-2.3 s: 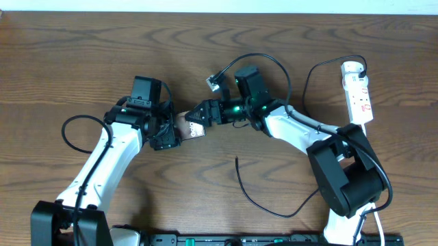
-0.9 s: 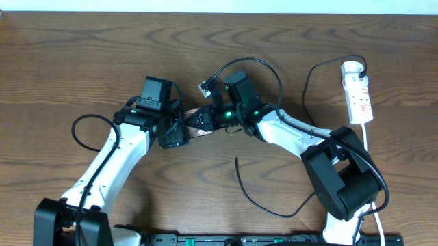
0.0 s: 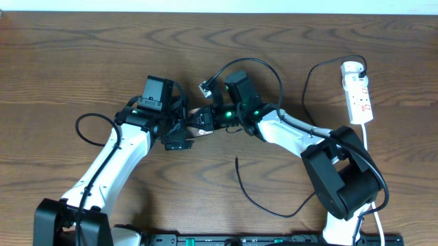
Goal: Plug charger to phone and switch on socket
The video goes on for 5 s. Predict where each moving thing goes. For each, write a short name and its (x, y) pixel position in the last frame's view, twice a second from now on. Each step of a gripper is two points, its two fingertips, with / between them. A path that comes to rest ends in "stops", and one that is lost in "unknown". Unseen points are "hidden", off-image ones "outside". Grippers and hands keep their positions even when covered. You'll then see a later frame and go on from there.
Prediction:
Galaxy smartphone: (188, 125) (203, 101) (214, 72) (207, 69) (200, 68) (192, 76) (187, 81) (185, 82) (182, 84) stops
robot's left gripper: (191, 138)/(190, 107) (177, 114)/(184, 82) (175, 92)/(188, 66) (179, 72)/(188, 47) (181, 81)/(185, 61) (179, 80)/(180, 59) (165, 84)/(162, 64) (166, 79)/(162, 61) (166, 78)/(164, 66) (165, 73)/(164, 71) (164, 72)/(164, 71)
robot's right gripper: (188, 122)/(188, 122) (218, 96)/(218, 96) (216, 70)/(217, 71) (207, 65)/(207, 66) (204, 67)/(204, 67) (190, 78)/(190, 78) (190, 79)/(190, 79) (189, 79)/(189, 80) (186, 82)/(186, 82) stops

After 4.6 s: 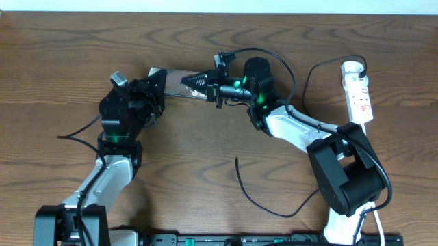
Galaxy smartphone: (179, 83) (179, 83) (167, 84) (146, 91) (139, 104) (145, 115) (146, 116) stops
robot's left gripper: (164, 72)/(164, 71) (164, 72)/(164, 71) (156, 74)/(155, 73) (120, 80)/(119, 79) (129, 85)/(128, 85) (138, 96)/(138, 95) stops
robot's right gripper: (183, 83)/(183, 83) (183, 83)/(183, 83) (180, 73)/(185, 94) (196, 68)/(201, 82) (210, 77)/(226, 93) (223, 114)/(254, 113) (228, 154)/(257, 153) (231, 165)/(249, 165) (233, 167)/(248, 166) (237, 170)/(244, 170) (235, 170)/(241, 170)

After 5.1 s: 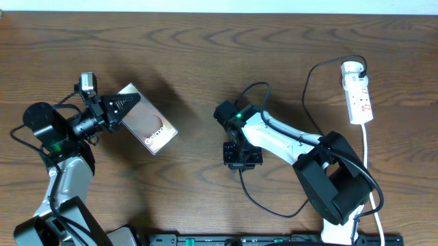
Galaxy smartphone: (146, 119) (146, 119) (146, 119) (146, 119) (146, 119) (146, 118) (146, 118) (151, 119) (155, 119) stops
black charger cable: (305, 147) (305, 147) (305, 147) (305, 147) (303, 145) (286, 133) (275, 135) stops
robot's left gripper: (139, 97)/(139, 97) (139, 97)/(139, 97) (139, 97)/(139, 97) (139, 97)/(139, 97) (139, 97)/(139, 97) (139, 97)/(139, 97) (138, 96)/(138, 96) (142, 96)/(142, 96) (151, 98)/(151, 97) stops
robot's right gripper: (235, 170)/(241, 170) (235, 170)/(241, 170) (235, 168)/(241, 169) (239, 167)/(239, 167) (234, 164)/(234, 164) (200, 137)/(200, 137) (184, 154)/(184, 154) (180, 163)/(180, 163) (180, 162)/(180, 162) (183, 157)/(183, 157) (184, 157)/(184, 157)

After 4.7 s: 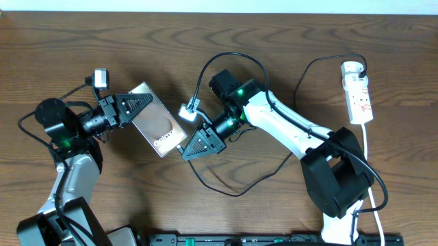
robot's right gripper: (184, 157)/(184, 157) (184, 157)/(184, 157) (183, 158)/(183, 158) (181, 164)/(181, 164) (182, 163)/(182, 163) (186, 160)/(186, 160) (185, 160)/(185, 160) (183, 165)/(183, 165) stops

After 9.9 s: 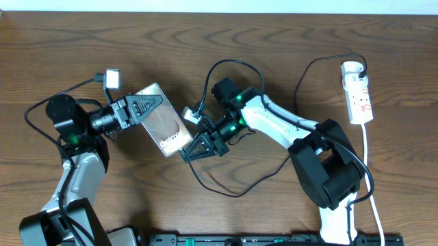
Galaxy smartphone: (163, 120) (163, 120) (162, 119) (162, 119) (162, 119) (162, 119) (162, 118) (161, 117) (161, 116) (157, 120) (152, 124)
robot's right gripper: (184, 158)/(184, 158) (183, 157)/(183, 157) (183, 156)/(183, 156) (184, 156)/(184, 156) (184, 155)/(184, 155) (184, 155)/(184, 155) (184, 154)/(184, 154) (183, 152)/(183, 152) (182, 151)/(182, 151) (184, 152)/(179, 144) (185, 153)/(179, 142)

